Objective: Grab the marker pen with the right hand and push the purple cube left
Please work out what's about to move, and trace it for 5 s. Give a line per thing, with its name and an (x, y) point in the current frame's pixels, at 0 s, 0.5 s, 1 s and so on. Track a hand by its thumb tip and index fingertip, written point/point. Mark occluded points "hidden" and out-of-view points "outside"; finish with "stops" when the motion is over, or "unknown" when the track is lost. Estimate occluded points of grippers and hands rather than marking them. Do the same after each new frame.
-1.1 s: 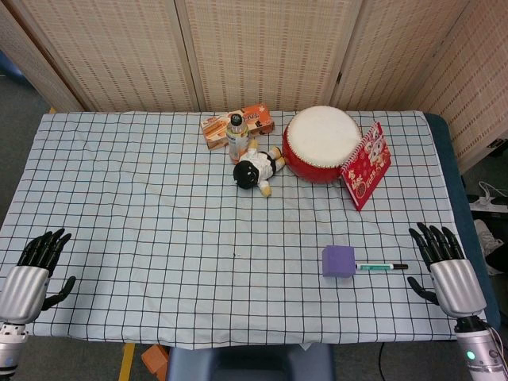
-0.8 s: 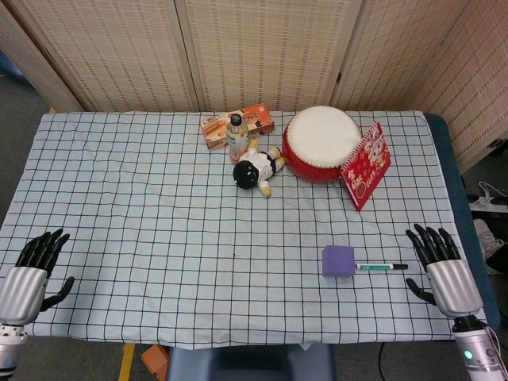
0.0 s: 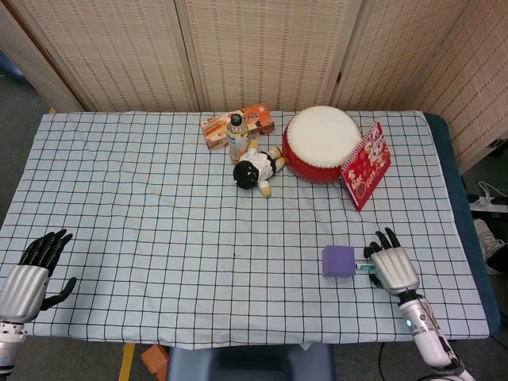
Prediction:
purple cube: (338, 261) (338, 261) (338, 261) (338, 261) (339, 261) (339, 261) (339, 261) (338, 261) (322, 264) (310, 269) (292, 268)
green and white marker pen: (382, 267) (382, 267) (383, 270) (385, 273) (387, 275) (390, 277) (399, 268) (384, 260) (364, 259) (352, 266) (333, 264)
right robot hand: (371, 274)/(366, 254) (374, 271)/(371, 256) (374, 274)/(369, 260) (375, 276)/(370, 264) (376, 278)/(372, 265) (379, 280)/(375, 266) (390, 271)/(387, 257) (374, 265)/(369, 249) (352, 265)/(346, 250) (342, 273)/(333, 258) (322, 271)/(314, 256)

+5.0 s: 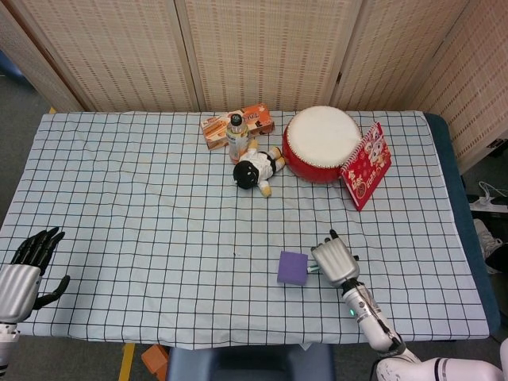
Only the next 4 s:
purple cube: (292, 268) (260, 269) (228, 271) (202, 277) (180, 283) stops
green and white marker pen: (333, 264) (300, 262) (267, 262) (240, 264) (218, 268) (253, 256) (308, 251) (334, 256) (330, 252)
right robot hand: (322, 271)/(314, 256) (290, 270)/(281, 255) (256, 271)/(248, 255) (229, 273)/(220, 258) (207, 276)/(198, 261) (240, 265)/(233, 248) (296, 258)/(290, 241) (329, 268)/(319, 242) (333, 272)/(318, 233)

